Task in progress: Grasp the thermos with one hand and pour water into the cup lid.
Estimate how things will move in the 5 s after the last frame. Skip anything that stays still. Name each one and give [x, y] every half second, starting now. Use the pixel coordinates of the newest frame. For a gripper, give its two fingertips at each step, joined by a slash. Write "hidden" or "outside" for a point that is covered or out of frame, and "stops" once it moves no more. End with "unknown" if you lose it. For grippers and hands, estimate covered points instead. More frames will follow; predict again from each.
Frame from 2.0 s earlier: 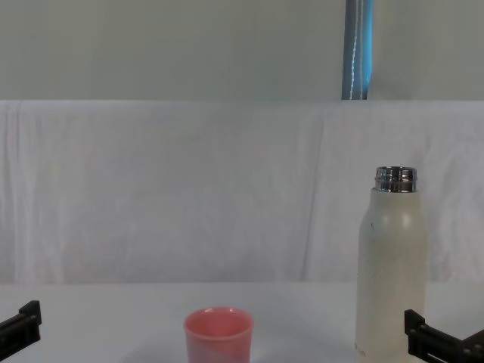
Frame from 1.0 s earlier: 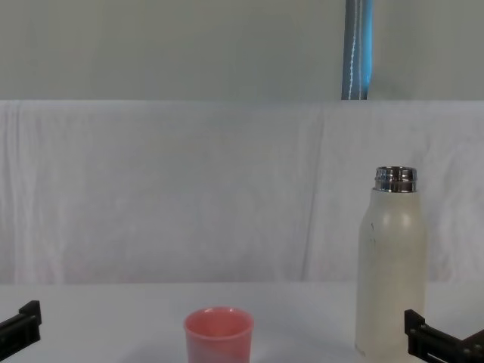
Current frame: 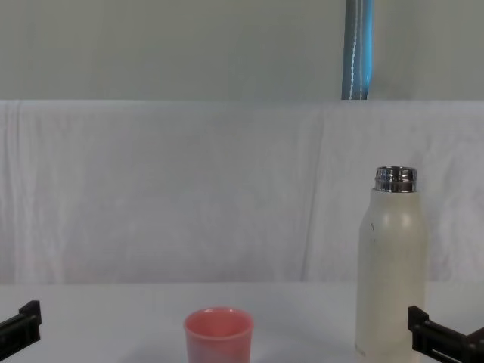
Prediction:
robot's right gripper: [412, 305]/outside [403, 284]/[478, 272] [389, 260]/[459, 250] [383, 240]/[450, 233] [376, 228]/[441, 222] [372, 231]/[436, 228] [366, 249]/[428, 247] [364, 263]/[426, 262] [361, 267]/[423, 265] [362, 265]/[423, 263] [358, 261]/[418, 260]

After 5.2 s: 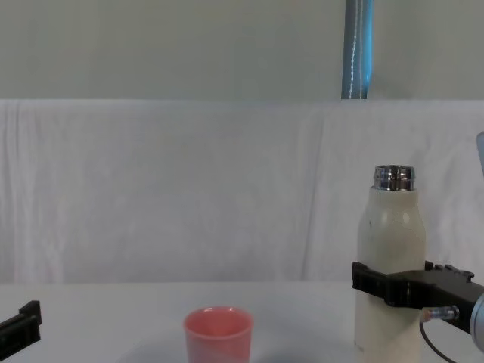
cream thermos bottle: [391, 275] [387, 273] [387, 273] [387, 273] [387, 273] [384, 263] [375, 237] [365, 236] [375, 250] [384, 265] [378, 270]
robot's right gripper: [356, 263]/[416, 263] [351, 273]/[410, 273] [350, 277]/[409, 277] [351, 277]/[408, 277] [352, 277]/[408, 277] [351, 275]/[408, 275] [341, 250]/[396, 226] [340, 257]/[387, 215] [348, 271]/[388, 219] [361, 284]/[396, 227] [360, 292]/[390, 233]

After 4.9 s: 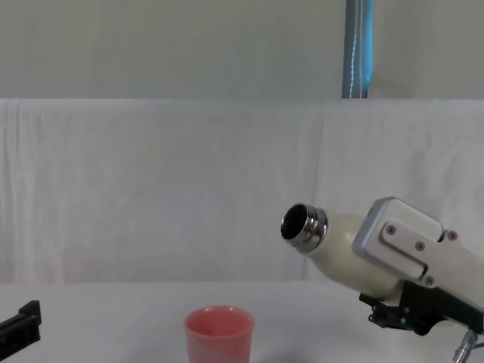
cream thermos bottle: [381, 270] [365, 268] [352, 261] [341, 260] [335, 258] [332, 256] [330, 256] [332, 253] [336, 255] stops
robot's right gripper: [361, 291]/[393, 232] [348, 289]/[376, 229] [336, 283]/[361, 223] [327, 283]/[348, 222] [321, 282]/[340, 221] [319, 280]/[337, 218] [319, 279]/[334, 217] [321, 276]/[335, 215] [325, 277]/[338, 216] stops

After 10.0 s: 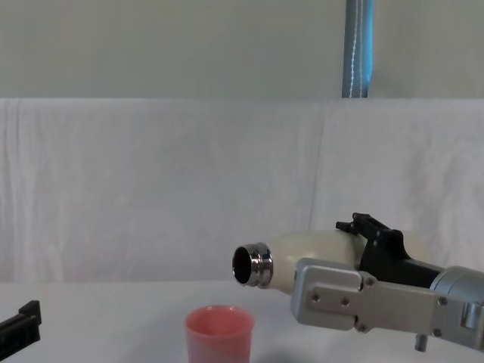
cream thermos bottle: [336, 264] [343, 259] [351, 254] [360, 250] [375, 252] [391, 255] [392, 254] [383, 251] [374, 253] [365, 260] [357, 265]
robot's right gripper: [325, 287]/[337, 225] [328, 285]/[344, 224] [325, 273]/[352, 214] [338, 276]/[379, 224] [350, 261]/[402, 228] [358, 257]/[415, 246] [358, 256]/[415, 253] [352, 252]/[407, 248] [336, 253]/[390, 248] [324, 262]/[378, 258] [324, 269]/[377, 264]

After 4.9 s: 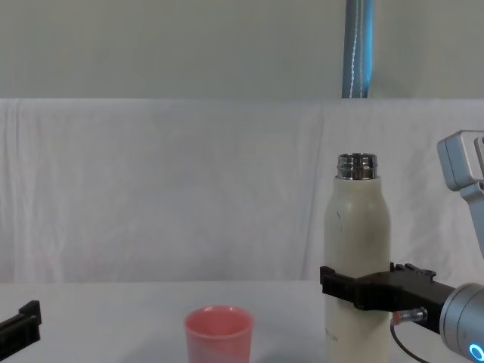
cream thermos bottle: [358, 265] [356, 268] [357, 271] [358, 272] [358, 272] [361, 273] stops
robot's right gripper: [323, 267]/[377, 263] [323, 272]/[376, 267] [324, 275]/[376, 271] [322, 275]/[378, 270] [322, 275]/[378, 270] [324, 275]/[379, 270] [334, 278]/[389, 273] [336, 283]/[392, 277] [346, 288]/[403, 283] [364, 282]/[423, 279] [372, 273]/[434, 270]

